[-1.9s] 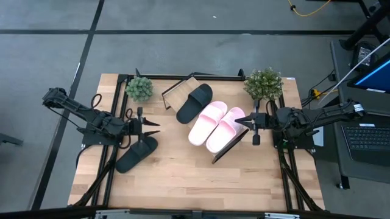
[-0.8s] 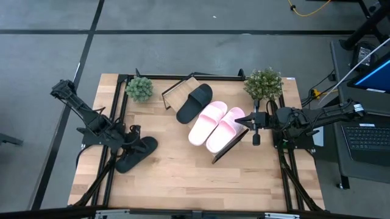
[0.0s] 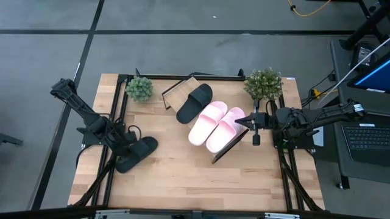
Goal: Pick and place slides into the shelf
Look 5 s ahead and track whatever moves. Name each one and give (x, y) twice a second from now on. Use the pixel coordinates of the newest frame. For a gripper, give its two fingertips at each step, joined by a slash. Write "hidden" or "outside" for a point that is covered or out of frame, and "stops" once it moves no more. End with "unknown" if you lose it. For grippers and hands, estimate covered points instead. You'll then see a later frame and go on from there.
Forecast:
black slide sandal: (136, 155) (142, 149) (154, 146) (154, 146) (154, 146) (155, 146) (157, 147) stops
robot's left gripper: (132, 155)/(133, 158) (141, 146)/(141, 150) (153, 140)/(153, 144) (152, 137)/(152, 142) (153, 135)/(153, 140) (157, 137)/(156, 141) (159, 137)/(159, 141) (159, 140)/(158, 144) (160, 135)/(160, 140) stops

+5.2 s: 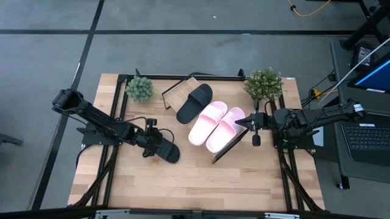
robot's left gripper: (162, 134)/(161, 138) (159, 135)/(159, 139) (153, 136)/(154, 140) (151, 136)/(152, 140) (149, 135)/(149, 139) (152, 132)/(152, 136) (154, 133)/(154, 137) (156, 136)/(156, 140) (157, 136)/(157, 140) (152, 134)/(152, 138) (156, 139)/(156, 143)

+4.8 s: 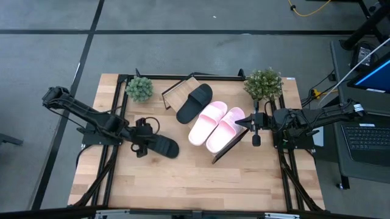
black slide sandal: (157, 145) (157, 145) (157, 145) (158, 146) (159, 145) (160, 144) (162, 143) (158, 134) (156, 115) (159, 98) (169, 85)
robot's left gripper: (154, 138)/(155, 142) (156, 141)/(157, 144) (156, 142)/(158, 145) (158, 147)/(159, 149) (159, 146)/(161, 148) (161, 141)/(163, 143) (166, 143)/(166, 143) (161, 138)/(161, 138) (155, 115)/(155, 115) (156, 101)/(156, 101) (167, 88)/(167, 88)

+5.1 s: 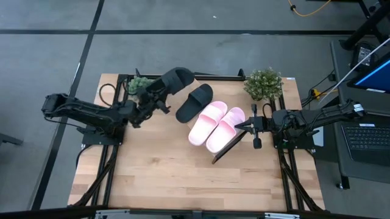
black slide sandal: (171, 83) (175, 83) (185, 80) (187, 78) (184, 81) (183, 84) (185, 85) (184, 85) (182, 86) stops
robot's left gripper: (169, 87)/(169, 87) (173, 85)/(173, 85) (181, 82)/(181, 82) (187, 79)/(187, 79) (185, 82)/(185, 82) (185, 84)/(185, 84) (188, 86)/(190, 86) (188, 86)/(192, 87) (187, 90)/(193, 91) (185, 90)/(190, 92) (182, 93)/(187, 96)

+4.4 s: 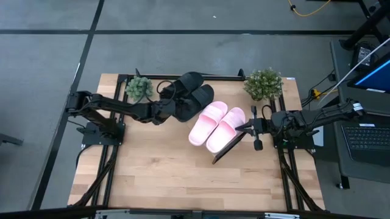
robot's left gripper: (186, 90)/(191, 91) (182, 93)/(188, 95) (183, 97)/(188, 101) (178, 91)/(183, 97) (176, 83)/(179, 89) (175, 82)/(178, 88) (178, 80)/(180, 86) (179, 77)/(180, 83) (179, 75)/(181, 82) (182, 74)/(184, 81) (182, 73)/(184, 79)

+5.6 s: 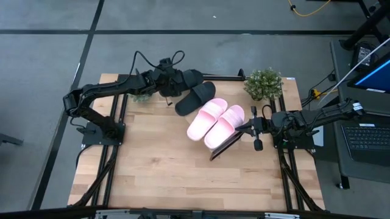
robot's left gripper: (181, 73)/(181, 73) (183, 76)/(183, 76) (181, 78)/(181, 79) (178, 79)/(179, 82) (177, 78)/(179, 82) (174, 78)/(175, 82) (166, 81)/(168, 84) (163, 92)/(163, 92) (154, 105)/(154, 105) (155, 112)/(155, 112) (156, 114)/(156, 114)
robot's right gripper: (236, 130)/(236, 129) (236, 130)/(236, 130) (236, 130)/(236, 130) (236, 130)/(236, 130) (236, 130)/(236, 130) (236, 130)/(236, 130) (236, 130)/(235, 129) (238, 126)/(238, 126) (244, 127)/(244, 127) (238, 136)/(238, 135) (241, 138)/(241, 138)

